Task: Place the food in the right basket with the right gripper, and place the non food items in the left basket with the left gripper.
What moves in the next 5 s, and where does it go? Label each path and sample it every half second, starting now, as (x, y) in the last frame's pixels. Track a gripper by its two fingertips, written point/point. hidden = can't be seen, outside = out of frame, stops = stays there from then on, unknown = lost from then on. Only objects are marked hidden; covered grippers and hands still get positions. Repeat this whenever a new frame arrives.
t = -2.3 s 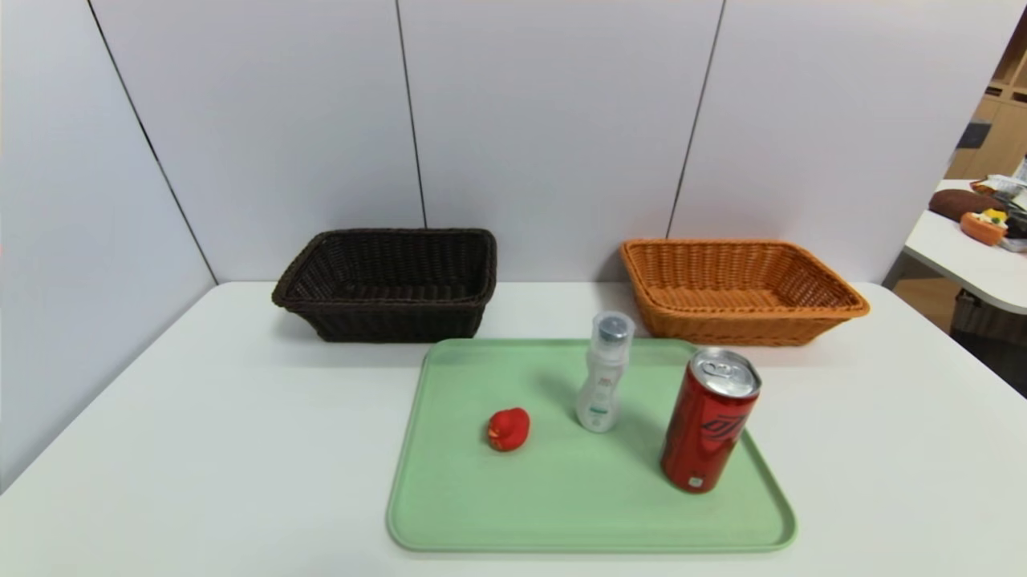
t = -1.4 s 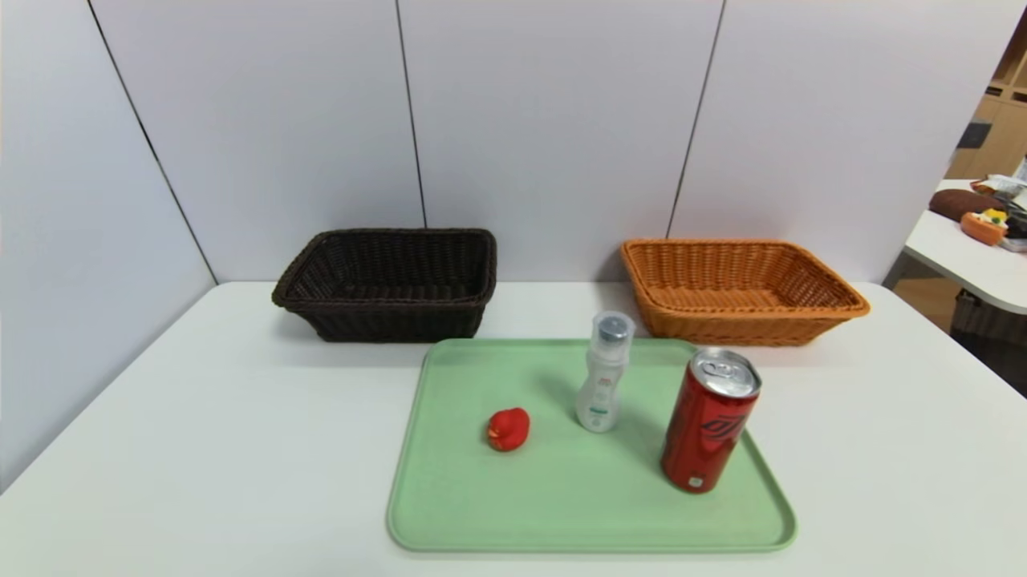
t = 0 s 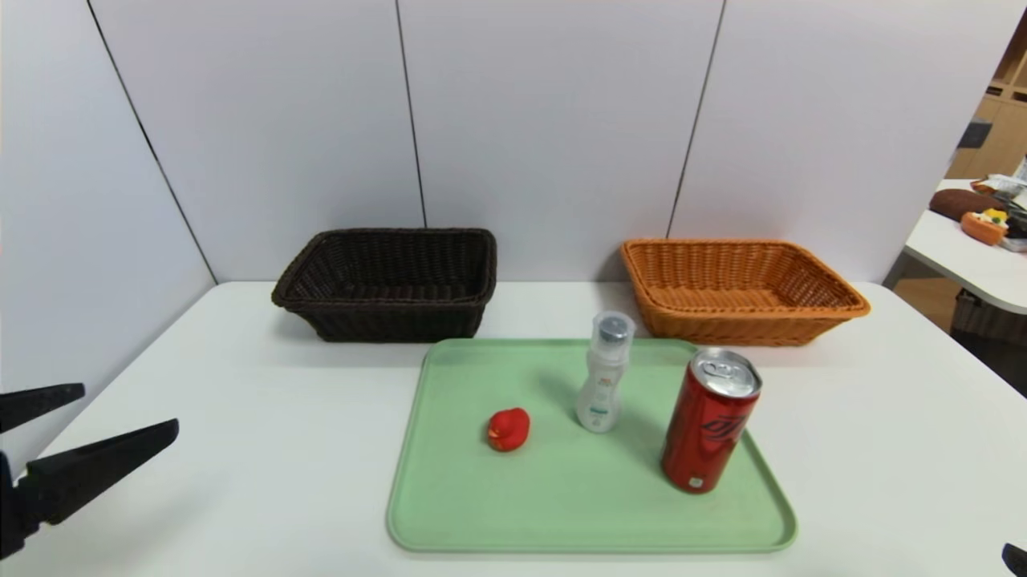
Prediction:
red soda can: (711, 420) (711, 420) (711, 420) (711, 420) (711, 420) (711, 420) (711, 420) (711, 420) (711, 419) (713, 415) (718, 386)
robot's left gripper: (87, 392)/(177, 420) (227, 364)/(294, 413) (273, 373)/(335, 428) (287, 380)/(346, 437) (298, 375)/(356, 430) (302, 377)/(360, 433) (309, 379)/(366, 438) stops
robot's right gripper: (1010, 538)/outside (944, 509)/(1023, 475) (911, 529)/(981, 481) (859, 526)/(924, 473) (806, 481)/(866, 428) (753, 460)/(812, 408) (712, 437)/(771, 394) (677, 419)/(738, 380) (668, 403)/(730, 366) (682, 390)/(717, 371) (686, 368)/(721, 351)

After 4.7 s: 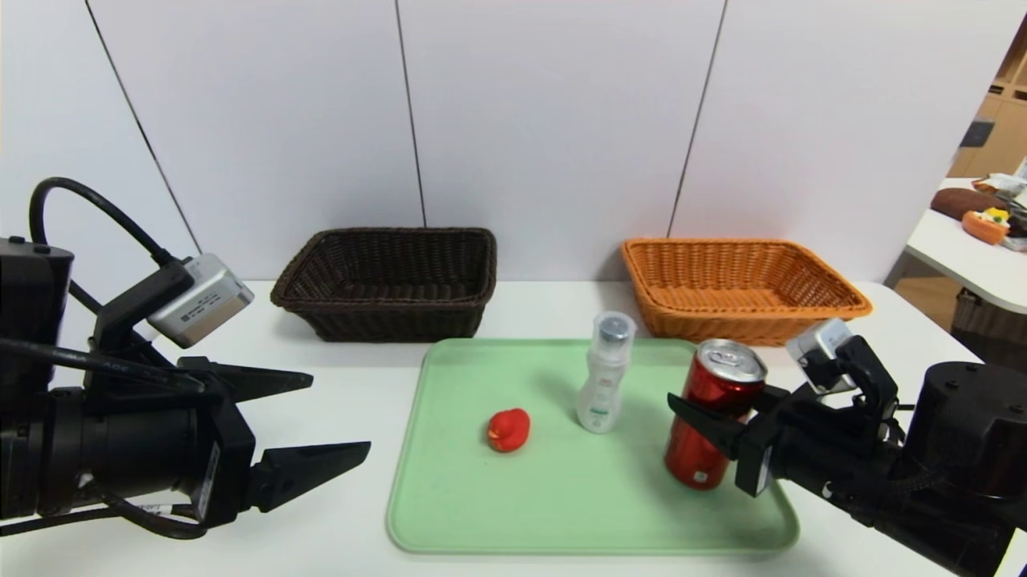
red soda can: (714, 414) (719, 370) (733, 293) (773, 214) (776, 213) (751, 225) (732, 250) (729, 259) (734, 262) (738, 262) (737, 254)
robot's left gripper: (309, 385)/(366, 444) (309, 386)/(365, 447) (310, 387)/(367, 447) (315, 379)/(373, 436) (317, 382)/(374, 440) (324, 387)/(381, 442) stops
robot's right gripper: (682, 390)/(716, 371) (690, 343)/(727, 328) (702, 265)/(741, 255) (751, 182)/(792, 179) (763, 181)/(801, 180) (737, 201)/(771, 200) (720, 225)/(751, 224) (717, 237)/(748, 236) (719, 238)/(751, 237) (724, 243)/(757, 242) (723, 230)/(755, 229)

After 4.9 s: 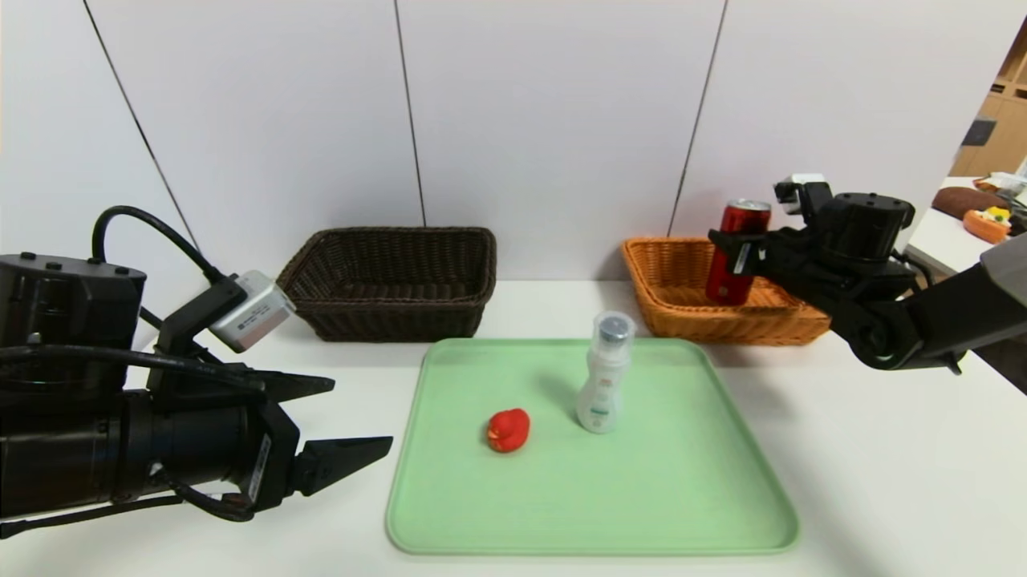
robot's left gripper: (331, 389)/(388, 440) (332, 390)/(390, 440) (336, 384)/(394, 433) (338, 386)/(396, 435) (339, 385)/(396, 434) (338, 385)/(395, 434) (331, 379)/(389, 430) (306, 362)/(369, 412) (296, 362)/(361, 408) (326, 355)/(386, 403) (429, 326)/(486, 380)
robot's right gripper: (725, 228)/(757, 227) (722, 235)/(754, 235) (721, 245)/(753, 244) (723, 243)/(755, 241) (718, 241)/(763, 239) (718, 245)/(773, 243) (753, 246)/(819, 244) (824, 289)/(908, 289) (905, 369)/(1007, 366) (950, 500)/outside (948, 537)/(1024, 501)

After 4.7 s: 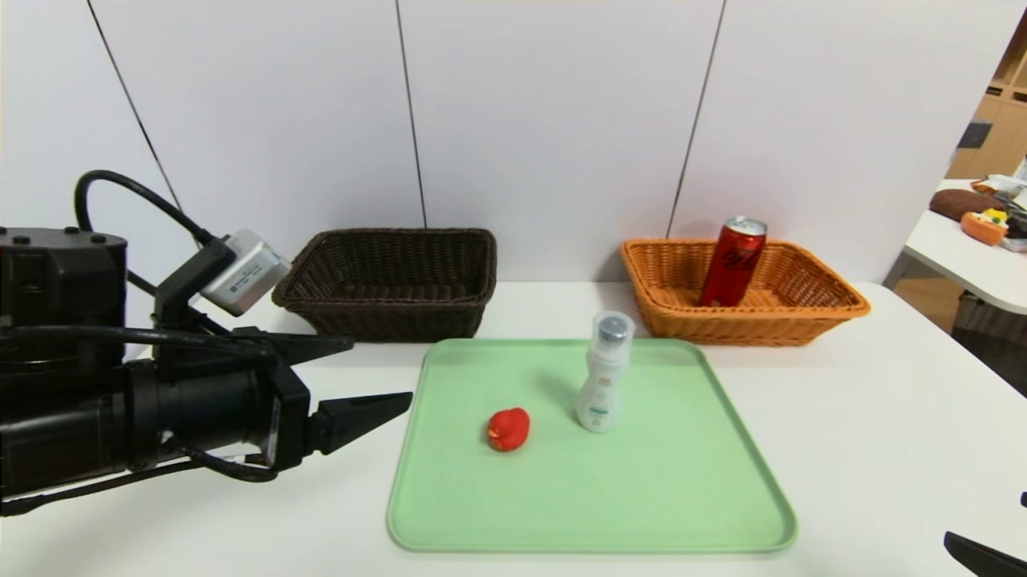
white plastic bottle: (603, 373) (603, 373) (603, 373) (603, 373) (603, 373) (607, 375) (586, 345) (522, 267) (456, 196) (390, 184) (386, 218)
robot's left gripper: (350, 349)/(408, 397) (478, 316)/(536, 373) (575, 330)/(630, 392) (590, 341)/(643, 399) (605, 342)/(657, 398) (619, 354)/(643, 380) (621, 347)/(641, 367) (580, 271)/(601, 287) (459, 172)/(480, 180) (391, 170)/(409, 175) (391, 206)/(408, 210)
robot's right gripper: (953, 528)/outside (942, 534)/(1019, 500) (930, 509)/(1009, 482) (925, 505)/(1003, 479) (923, 501)/(1002, 476) (922, 495)/(1001, 470) (923, 495)/(1002, 470) (923, 490)/(1002, 465) (925, 479)/(1004, 454) stops

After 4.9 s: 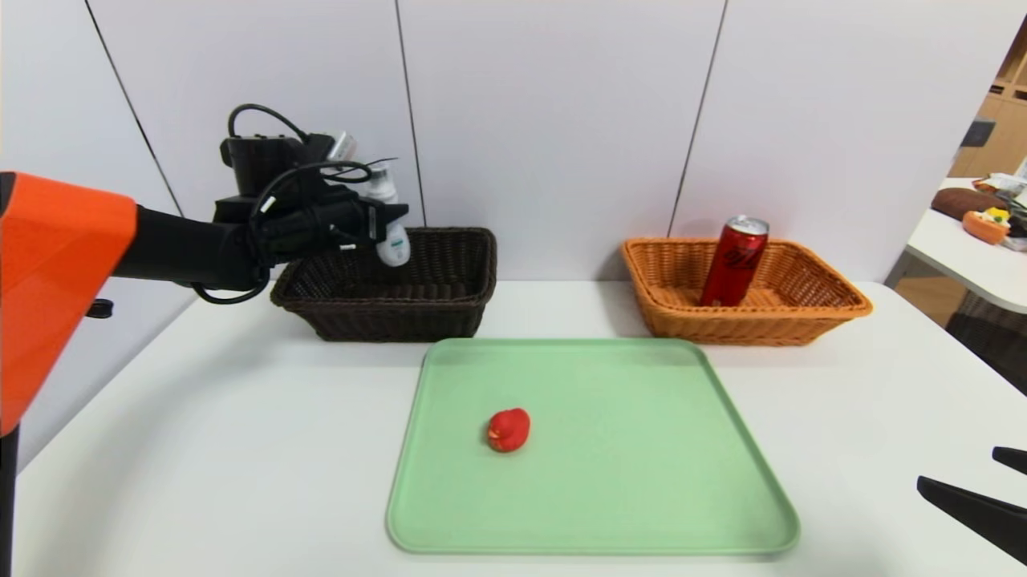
white plastic bottle: (385, 216) (389, 230) (392, 243) (395, 253) (395, 253) (395, 253) hidden (395, 253) stops
robot's left gripper: (390, 202)/(407, 206) (398, 230)/(415, 235) (399, 239)/(416, 244) (388, 230)/(421, 241) (367, 217)/(412, 231) (343, 214)/(397, 232) (427, 276)/(488, 306) (462, 344)/(532, 384) (458, 374)/(531, 412) (453, 380)/(530, 411) (460, 393)/(541, 422)
robot's right gripper: (925, 474)/(1005, 450) (917, 474)/(995, 451) (913, 474)/(992, 451) (914, 474)/(993, 451) (917, 473)/(996, 451) (924, 476)/(1004, 452) (934, 481)/(1014, 455) (940, 483)/(1019, 456) (943, 484)/(1022, 456) stops

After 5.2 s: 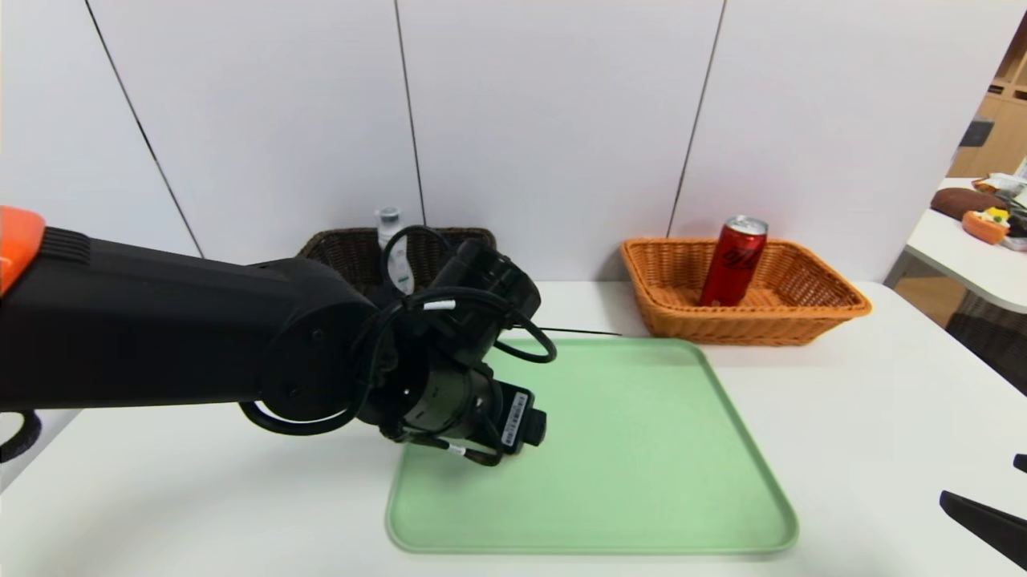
red toy duck: hidden hidden hidden (502, 449) hidden (408, 276) (326, 271) (343, 285) (365, 300) (375, 304) (377, 305)
robot's left gripper: (459, 400)/(540, 427) (471, 409)/(549, 431) (485, 419)/(534, 433) (494, 424)/(524, 433) (464, 360)/(492, 367) (367, 256)/(390, 258) (325, 249)/(346, 251) (325, 272)/(344, 274) (319, 272)/(364, 275) (312, 246)/(374, 249) (301, 278)/(382, 291)

